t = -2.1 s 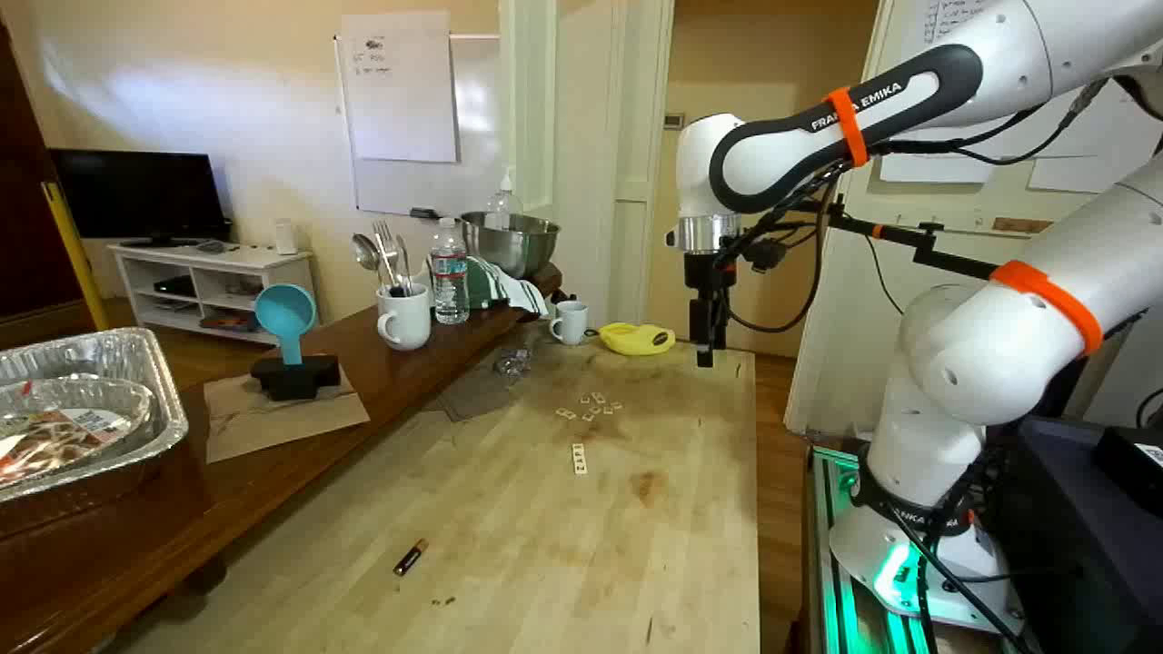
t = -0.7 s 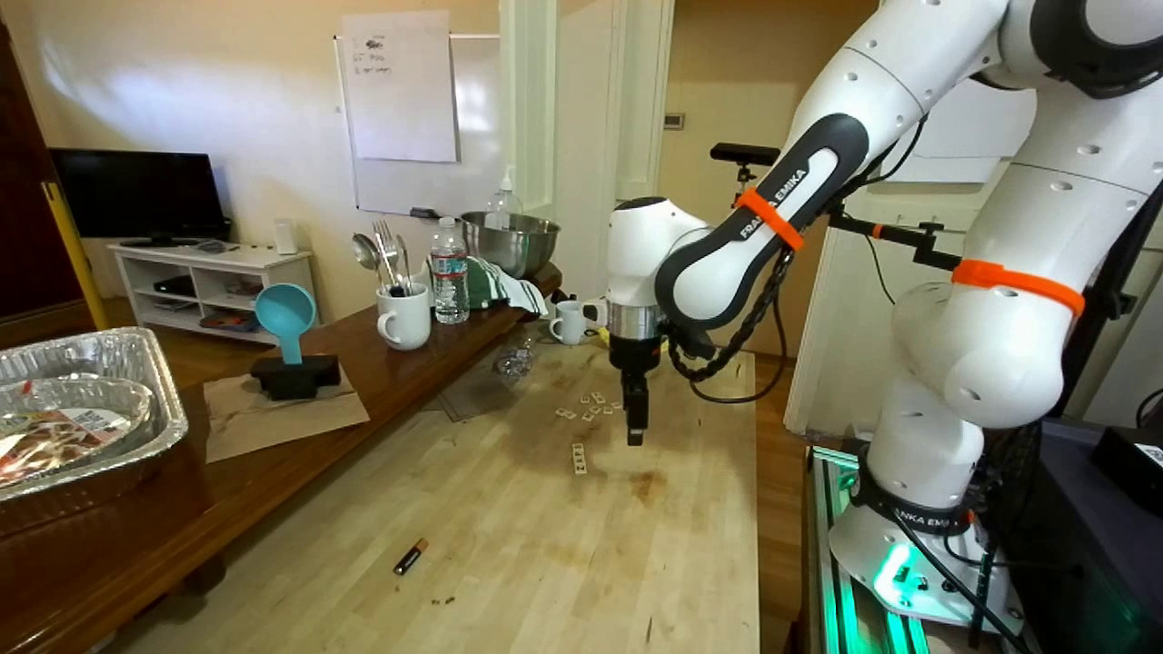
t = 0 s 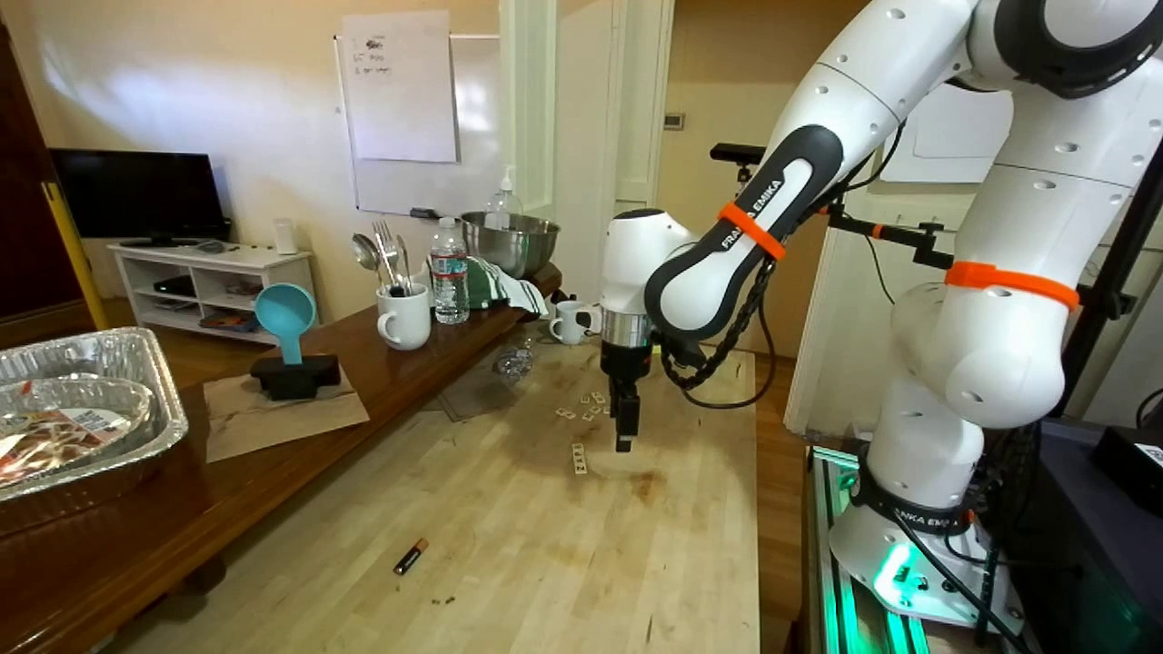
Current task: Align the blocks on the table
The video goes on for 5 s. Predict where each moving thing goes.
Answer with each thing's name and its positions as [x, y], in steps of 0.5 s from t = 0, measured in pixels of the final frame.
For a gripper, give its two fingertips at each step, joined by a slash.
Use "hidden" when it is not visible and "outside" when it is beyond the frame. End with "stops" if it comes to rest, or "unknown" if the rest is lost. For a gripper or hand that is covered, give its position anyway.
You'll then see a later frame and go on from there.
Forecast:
small white letter tile: [580, 470] [580, 470] [580, 470] [580, 470] [580, 470] [576, 470] [565, 470] [555, 460] [557, 450] stops
gripper: [616, 418]/[623, 449] [604, 423]/[607, 453] [592, 446]/[594, 465] [580, 464]/[580, 465] [578, 466]/[578, 467] [573, 466]/[573, 467] [564, 465]/[564, 465] [552, 457]/[552, 457] [571, 424]/[571, 425] [590, 410]/[590, 410] [573, 401]/[573, 402]

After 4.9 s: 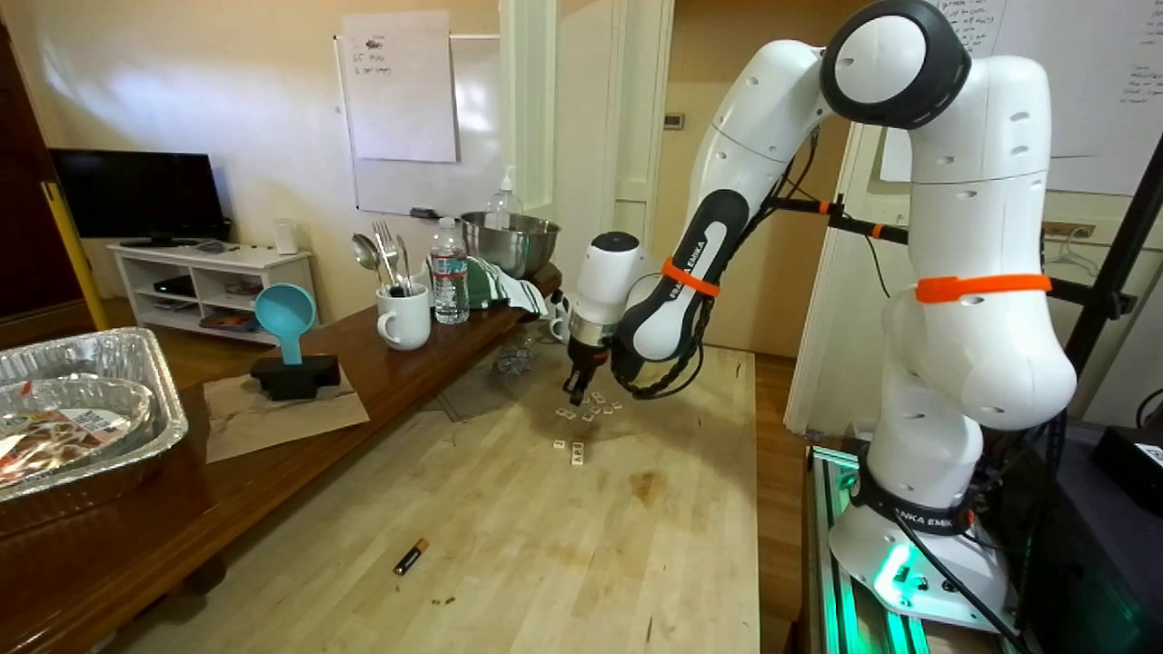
gripper: [575, 403]/[575, 403] [556, 402]/[556, 402] [552, 408]/[552, 408] [552, 408]/[552, 409] [548, 406]/[548, 407] [554, 397]/[554, 398] [558, 407]/[557, 407] [560, 408]/[560, 409] [563, 408]/[563, 408] [560, 409]/[560, 409] [550, 423]/[550, 423]

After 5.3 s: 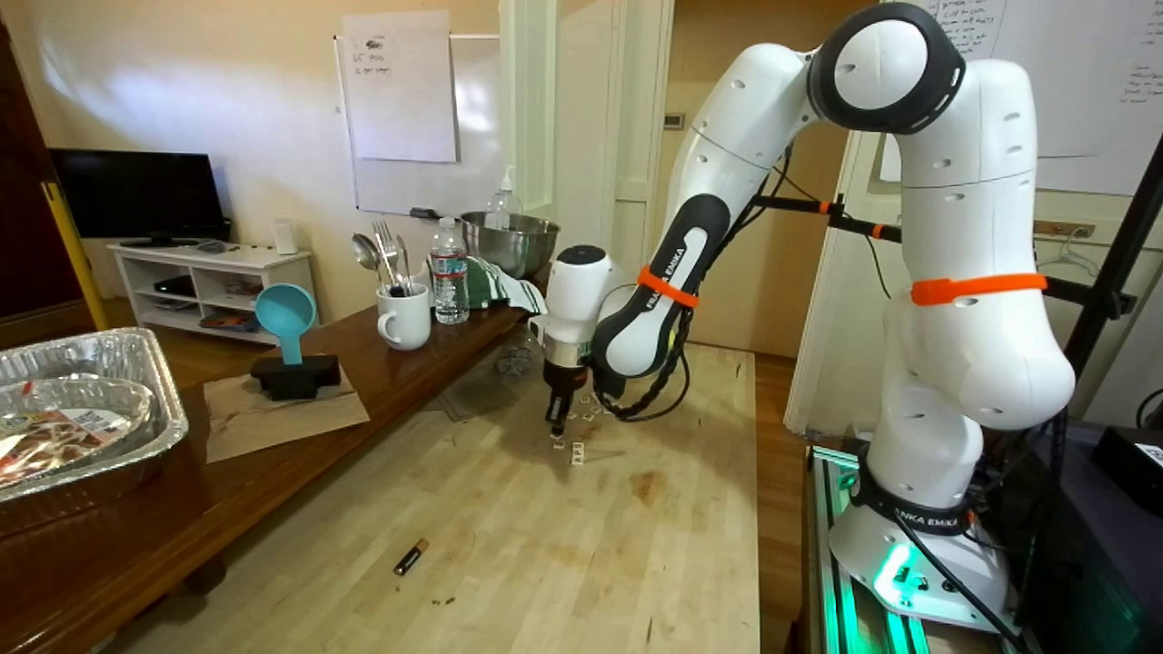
small white letter tile: [560, 443] [556, 449] [552, 455] [545, 467] stops
small white letter tile: [556, 436] [556, 442] [556, 448] [553, 463] [562, 475] [563, 477] [567, 478] [572, 478] stops
gripper: [557, 431]/[557, 431] [564, 437]/[564, 438] [561, 441]/[561, 442] [553, 458]/[553, 458] [564, 471]/[564, 472] [565, 473]/[565, 473] [566, 472]/[566, 472] [575, 469]/[574, 469] [579, 471]/[579, 471] stops

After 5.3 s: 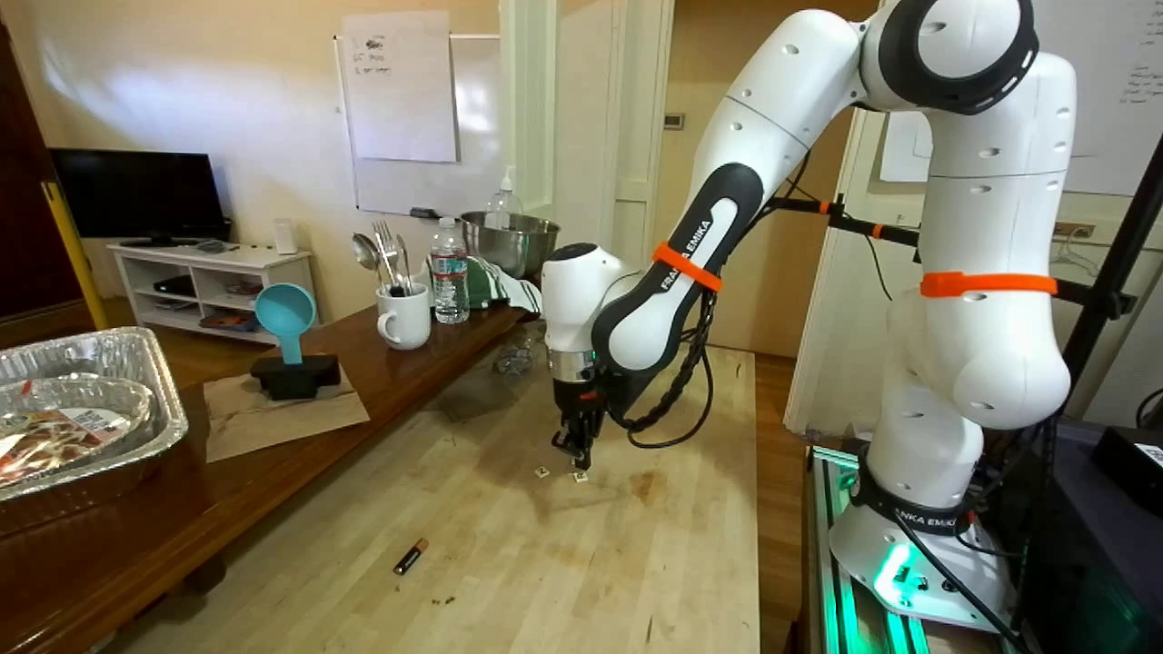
gripper: [583, 465]/[583, 466] [581, 471]/[580, 471] [581, 467]/[581, 468] [581, 465]/[581, 465] [577, 462]/[577, 462] [578, 461]/[577, 462] [576, 459]/[576, 459] [569, 454]/[569, 455] [549, 462]/[549, 462] [538, 468]/[537, 468] [535, 448]/[535, 448]

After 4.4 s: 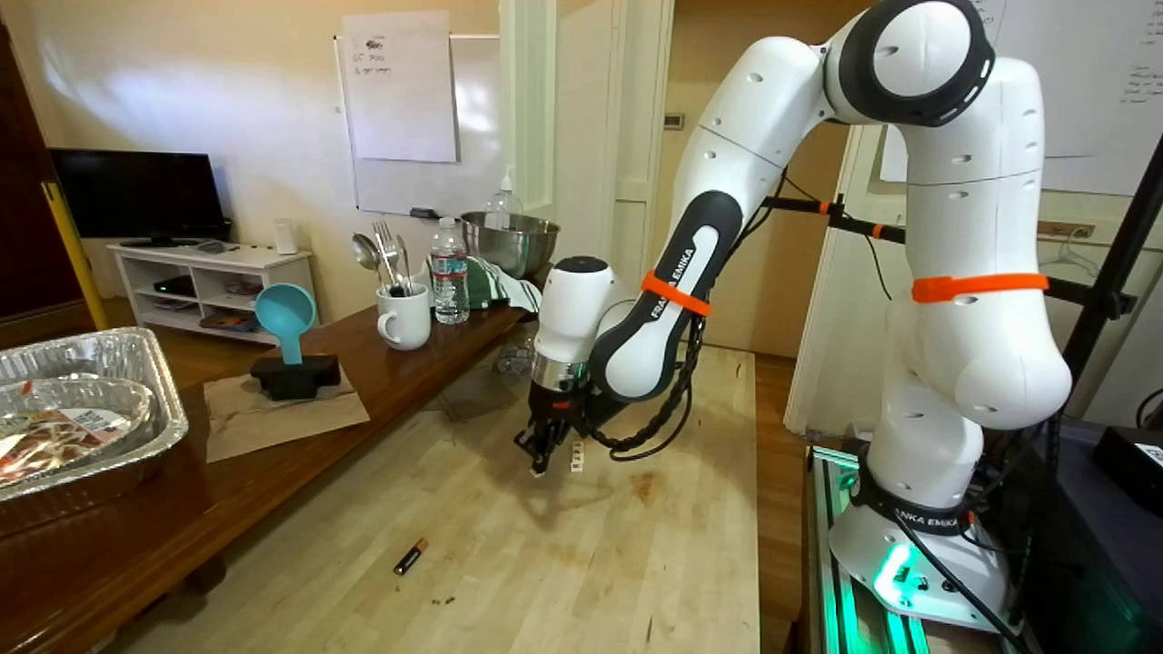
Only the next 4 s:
small white letter tile: [540, 472] [533, 459] [549, 425] [558, 418] stops
gripper: [539, 468]/[539, 468] [534, 454]/[534, 454] [549, 421]/[548, 421] [569, 411]/[569, 412] [562, 417]/[562, 417] [576, 436]/[570, 448] [585, 420]/[579, 448] stops

